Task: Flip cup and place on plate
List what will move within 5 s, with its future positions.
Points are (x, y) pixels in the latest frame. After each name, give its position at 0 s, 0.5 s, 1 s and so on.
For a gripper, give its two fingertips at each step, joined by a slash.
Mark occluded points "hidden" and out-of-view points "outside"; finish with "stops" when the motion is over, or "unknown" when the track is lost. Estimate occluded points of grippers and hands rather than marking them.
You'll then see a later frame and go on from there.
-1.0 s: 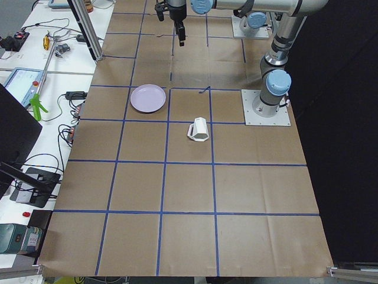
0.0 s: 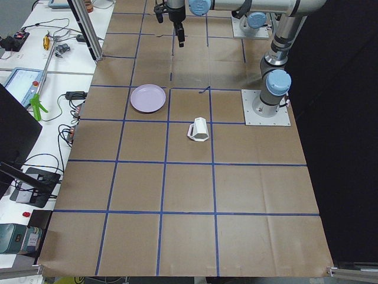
robot's left gripper: (182, 47)/(178, 37) (181, 49)/(178, 38) (176, 66)/(173, 53) (187, 99)/(186, 83) (201, 119)/(200, 100) (204, 126)/(204, 106) (199, 137)/(200, 120) (199, 138)/(201, 126) (200, 133)/(202, 123) (200, 129)/(201, 124) (198, 125)/(198, 124)

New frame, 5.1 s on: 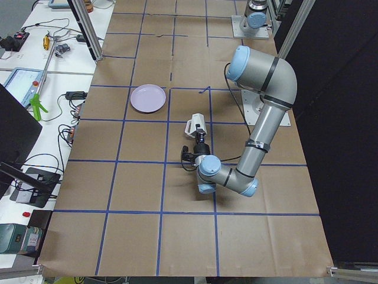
white faceted cup: (197, 125) (187, 113) (177, 101) (166, 89) (153, 79) (150, 83) (149, 87) (150, 91) stops
robot's left gripper: (197, 124)/(198, 123) (197, 107)/(197, 107) (187, 94)/(187, 93) (165, 81)/(164, 80) (151, 70)/(151, 69) (149, 72)/(149, 72) (149, 83)/(149, 83) (150, 87)/(150, 86) (150, 89)/(151, 86) (154, 81)/(154, 71) (170, 53)/(169, 42)

